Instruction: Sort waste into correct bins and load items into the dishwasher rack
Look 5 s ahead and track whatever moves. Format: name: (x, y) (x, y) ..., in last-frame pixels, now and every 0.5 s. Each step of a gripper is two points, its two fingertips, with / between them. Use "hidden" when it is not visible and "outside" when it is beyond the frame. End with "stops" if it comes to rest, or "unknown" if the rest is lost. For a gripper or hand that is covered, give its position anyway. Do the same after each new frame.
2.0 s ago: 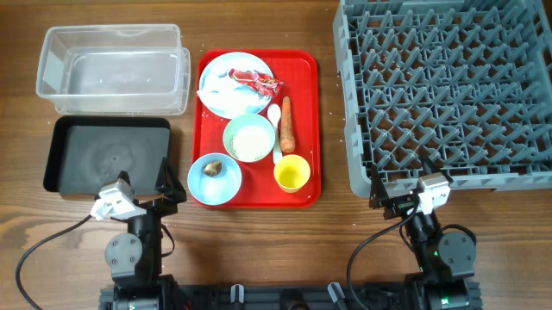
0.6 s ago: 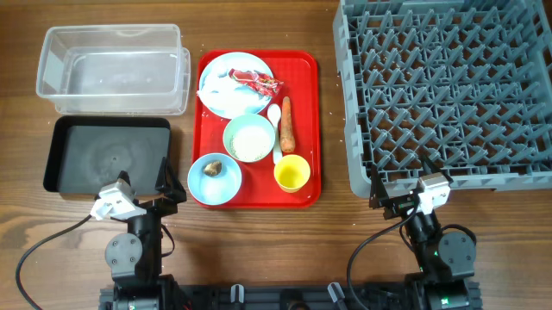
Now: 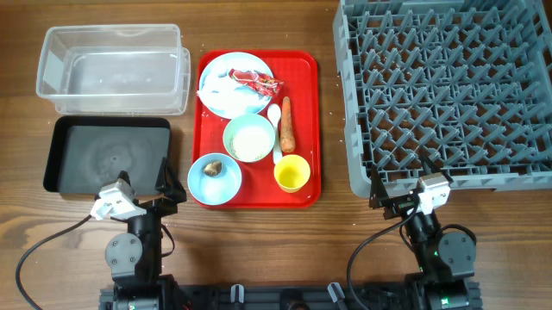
red wrapper: (256, 83) (256, 83) (256, 83) (256, 83) (256, 83) (256, 84) (256, 87) (238, 71) (169, 42) (141, 57) (147, 64)
crumpled white napkin: (231, 90) (231, 90) (231, 90) (231, 90) (231, 90) (233, 90) (240, 94) (232, 83) (168, 55) (128, 71) (118, 78)
robot's left gripper: (126, 171)/(164, 159) (124, 172)/(164, 160) (95, 140)/(143, 121) (185, 113)/(227, 103) (216, 50)/(250, 29) (221, 88)/(253, 67) (240, 89)/(240, 89) (238, 53)/(238, 53) (119, 28)/(119, 28) (108, 61)/(130, 32) (136, 49)/(175, 28)
robot's right gripper: (374, 165)/(420, 154) (375, 163)/(423, 151) (386, 119)/(441, 104) (364, 94)/(410, 80) (361, 94)/(406, 82) (361, 98)/(406, 87) (361, 98)/(406, 87) (361, 97)/(406, 86) (361, 94)/(406, 85) stops

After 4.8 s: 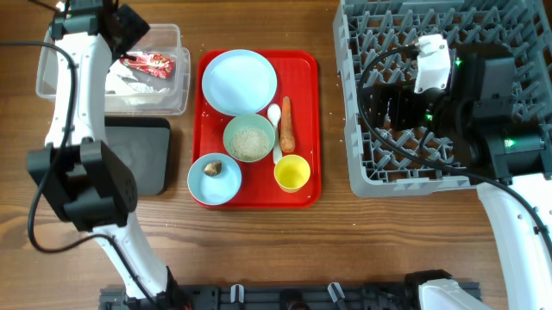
green bowl: (249, 138) (249, 138) (249, 138) (249, 138) (250, 133) (208, 130) (136, 139) (117, 137) (100, 127) (91, 117) (119, 110)
white rice: (250, 142) (250, 142) (250, 142) (250, 142) (251, 137) (209, 134) (135, 144) (113, 154) (101, 160) (91, 164) (91, 164)
robot's left gripper: (107, 59)/(137, 30) (210, 68)/(252, 66) (256, 115)/(289, 116) (274, 138)/(279, 138) (273, 134)/(273, 134) (242, 114)/(242, 114) (133, 118)/(133, 118) (120, 123)/(120, 123) (70, 116)/(70, 116) (65, 110)/(65, 110) (77, 107)/(77, 107)

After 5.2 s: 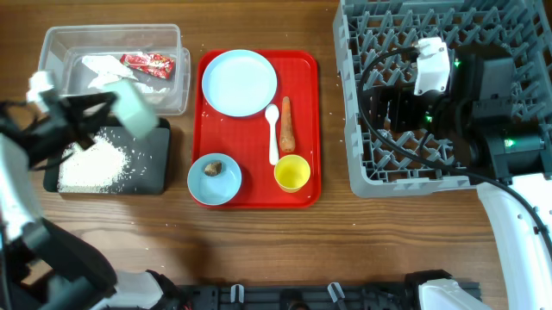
green bowl: (130, 108) hidden hidden hidden (246, 135) (244, 137) (244, 138) (244, 138) (244, 138) (244, 138) (249, 136)
blue bowl: (214, 179) (214, 179) (214, 179) (214, 179) (208, 176) (179, 157) (118, 136) (125, 129) (156, 117) (192, 177) (217, 183)
brown food lump: (213, 168) hidden hidden hidden hidden hidden (118, 146) (121, 162) stops
robot's left gripper: (116, 96)/(116, 96) (266, 115)/(266, 115) (251, 133)/(276, 140) (228, 171)/(257, 176) (240, 188)/(240, 188) (221, 150)/(221, 150) (124, 117)/(124, 117) (116, 115)/(116, 115) (161, 106)/(161, 106) (220, 169)/(220, 169) (244, 186)/(249, 187)

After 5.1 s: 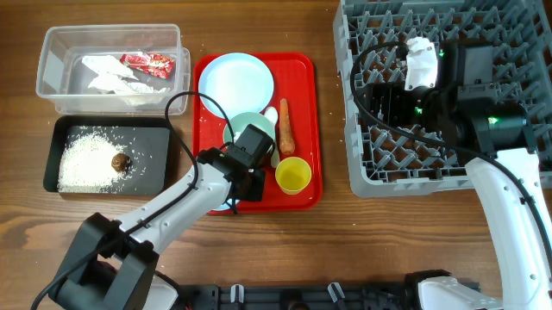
yellow cup: (293, 175) (293, 175) (293, 174) (287, 160) (259, 94) (254, 83) (266, 83) (364, 75) (428, 145) (411, 156) (404, 161)
robot's left gripper: (241, 186)/(251, 188) (239, 157)/(273, 163) (264, 163)/(289, 171) (281, 169)/(281, 169) (240, 81)/(240, 81) (257, 88)/(257, 88) (257, 87)/(258, 88) (238, 94)/(255, 89) (199, 106)/(229, 98) stops
robot's right gripper: (356, 97)/(399, 92) (350, 97)/(391, 91) (346, 97)/(386, 92) (346, 97)/(386, 92) (315, 75)/(339, 53) (260, 100)/(269, 65) (269, 93)/(274, 74) (371, 75)/(389, 76) (425, 138)/(455, 146) (400, 143)/(435, 149) (388, 111)/(426, 118)

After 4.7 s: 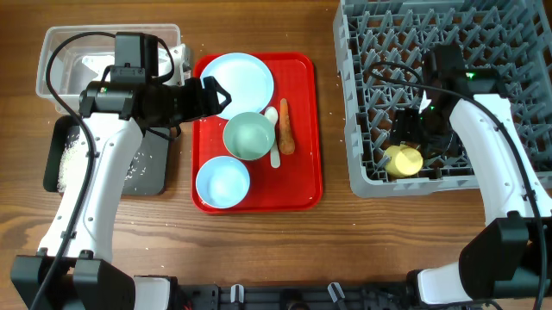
green bowl: (249, 136) (249, 136) (249, 136) (249, 136) (250, 136) (335, 53) (393, 12) (397, 26) (387, 44) (371, 60) (367, 63)
robot's left gripper: (199, 107)/(229, 99) (192, 113)/(224, 104) (187, 117)/(225, 113) (155, 119)/(194, 102) (150, 121)/(190, 101) (136, 122)/(176, 100) stops
robot's right gripper: (397, 142)/(436, 150) (351, 98)/(390, 98) (299, 90)/(333, 86) (260, 117)/(281, 112) (267, 129)/(272, 128) (353, 48)/(353, 48) outside (407, 12)/(408, 12) (399, 25)/(403, 22) (350, 41)/(375, 15) (246, 119)/(274, 96)

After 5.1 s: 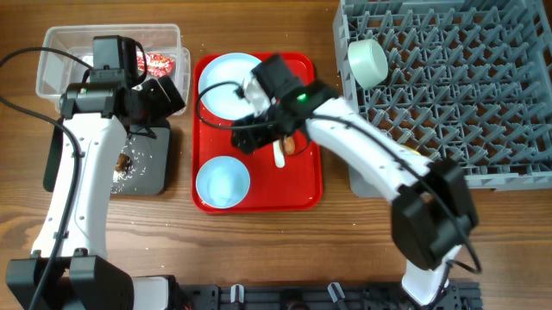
blue bowl: (223, 183) (250, 139) (341, 101) (418, 85) (401, 92) (388, 105) (378, 115) stops
robot's right gripper: (234, 142)/(262, 129) (245, 161)/(245, 161) (408, 96)/(408, 96) (427, 83)/(427, 83) (418, 80)/(418, 80) (403, 103)/(408, 100) (342, 122)/(377, 99) (257, 71)/(298, 59) (253, 55)/(281, 52) (263, 83)/(273, 84) (269, 86)/(269, 86)

